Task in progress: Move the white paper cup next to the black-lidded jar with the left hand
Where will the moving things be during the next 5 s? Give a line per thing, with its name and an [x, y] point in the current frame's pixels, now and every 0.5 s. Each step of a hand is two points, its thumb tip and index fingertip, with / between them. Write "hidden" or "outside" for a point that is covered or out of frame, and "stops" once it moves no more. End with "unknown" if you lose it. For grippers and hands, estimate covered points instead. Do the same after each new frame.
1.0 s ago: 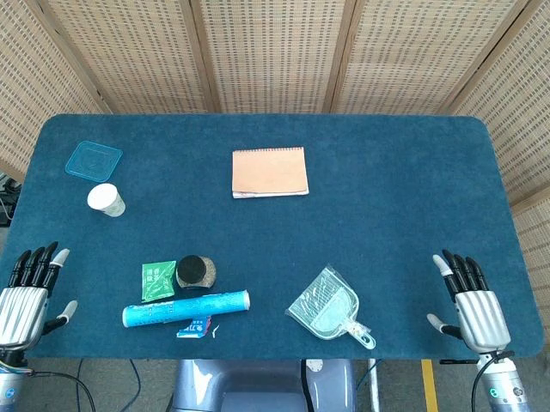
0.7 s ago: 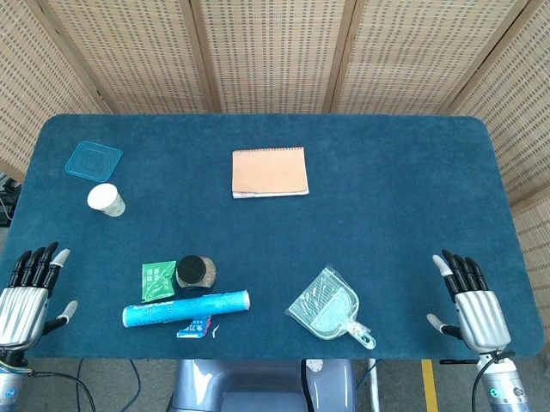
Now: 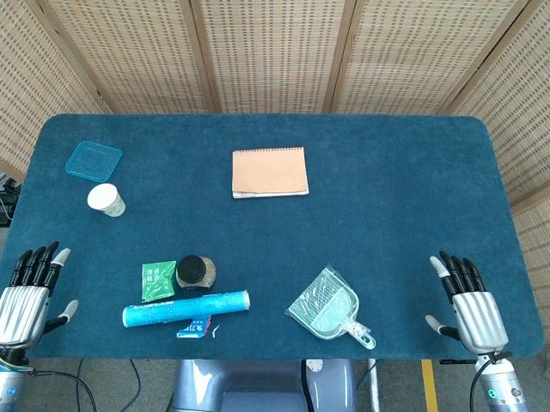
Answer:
white paper cup: [107, 200] [107, 200] [107, 200] [107, 200] [107, 200] [107, 200] [107, 202] [107, 203] [132, 202] [196, 230] [230, 261]
left robot hand: [76, 301]/[69, 249] [64, 285]/[51, 231] [65, 251]/[58, 197] [66, 222]/[63, 173] [77, 216]/[76, 173] [93, 215]/[92, 175] [105, 217]/[103, 185] [106, 215]/[105, 184] [128, 217]/[131, 182] [188, 245]/[202, 209] [218, 276]/[240, 239]
right robot hand: [427, 317]/[431, 257] [428, 315]/[433, 256] [430, 313]/[435, 254] [430, 312]/[435, 253] [431, 310]/[435, 251] [432, 307]/[438, 250] [432, 307]/[438, 250] [431, 308]/[437, 251] [433, 307]/[439, 249] [436, 306]/[444, 247] [438, 305]/[449, 245]

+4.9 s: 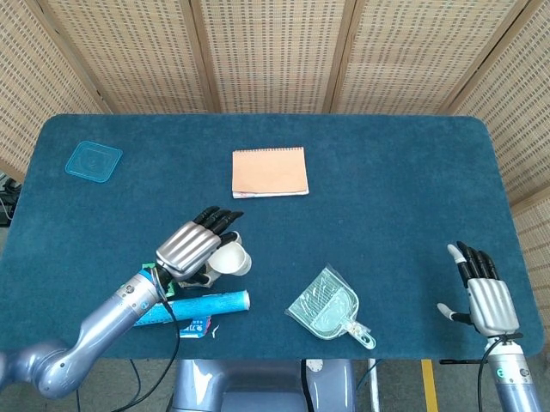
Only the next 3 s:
white paper cup: [229, 258] [234, 274] [231, 273] [228, 272] stops
left robot hand: [217, 274]/[239, 237] [224, 286]/[245, 253] [221, 285]/[240, 253] [218, 284]/[237, 252] [217, 283]/[235, 251] [217, 283]/[241, 239] [192, 268]/[211, 214]

